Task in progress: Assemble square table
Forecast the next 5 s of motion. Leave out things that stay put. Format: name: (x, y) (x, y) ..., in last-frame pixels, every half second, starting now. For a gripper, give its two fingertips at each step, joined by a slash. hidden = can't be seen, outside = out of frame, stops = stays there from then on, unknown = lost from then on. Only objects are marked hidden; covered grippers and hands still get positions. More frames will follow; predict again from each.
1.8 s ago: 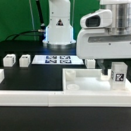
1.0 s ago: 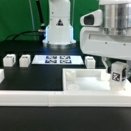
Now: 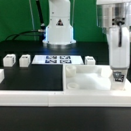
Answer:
white table leg: (119, 77) (119, 76) (116, 76) stops
gripper: (117, 72)/(118, 76) (119, 72)/(118, 76) (119, 69)/(119, 78) (128, 50)/(129, 56) (127, 51)/(130, 57) (127, 51)/(130, 57) (120, 48)/(125, 53) (113, 46)/(123, 50) (107, 52)/(124, 55) (100, 55)/(120, 56) (94, 59)/(114, 58)

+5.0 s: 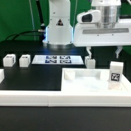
white table leg: (90, 62) (90, 62) (90, 62) (90, 62) (90, 62) (90, 62) (90, 62) (90, 62) (88, 62) (83, 53) (78, 45)
gripper: (94, 59)/(114, 58) (93, 59)/(111, 58) (84, 59)/(102, 59) (81, 59)/(98, 60) (80, 60)/(98, 61) (82, 60)/(99, 61) (81, 60)/(98, 62) (81, 61)/(97, 63) (85, 61)/(93, 62) (85, 61)/(92, 62) (76, 46)/(84, 46)

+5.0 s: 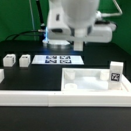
white table leg: (78, 45) (76, 41) (78, 31) (74, 31) (69, 37) (71, 46) (72, 55) (72, 61) (72, 68) (73, 71) (74, 72)
gripper: (76, 46)/(84, 46) (72, 40)/(80, 40) (73, 28)/(83, 27) (72, 26)/(83, 25) (63, 31)/(75, 31) (61, 34)/(73, 34) (67, 49)/(79, 50) (67, 58)/(79, 59) (66, 61)/(78, 63) (68, 65)/(80, 66) (69, 65)/(80, 67)

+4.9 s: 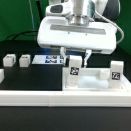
gripper: (69, 65)/(80, 67) (62, 65)/(87, 67) (62, 65)/(87, 68) (57, 57)/(84, 58) (64, 55)/(91, 54) (64, 64)/(90, 64) (70, 64)/(83, 64) (69, 65)/(80, 67) (73, 68)/(77, 70) (75, 67)/(82, 72) (71, 67)/(90, 71)

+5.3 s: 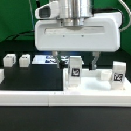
gripper: (64, 68)/(89, 70) (68, 70)/(88, 70) (69, 70)/(79, 71) (70, 70)/(74, 72) (68, 68)/(77, 72) (68, 68)/(89, 70) (61, 70)/(87, 69) (68, 70)/(80, 70) (70, 69)/(76, 72) (72, 69)/(75, 73) (67, 70)/(87, 73)

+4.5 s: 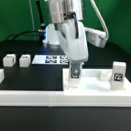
gripper: (72, 69)/(75, 73) (67, 70)/(87, 73) (60, 71)/(87, 71) (65, 71)/(82, 71) (70, 69)/(79, 71) (76, 70)/(77, 74) (72, 69)/(81, 75) (65, 70)/(86, 75) (63, 73)/(85, 74) (68, 73)/(77, 75) (72, 72)/(73, 76)

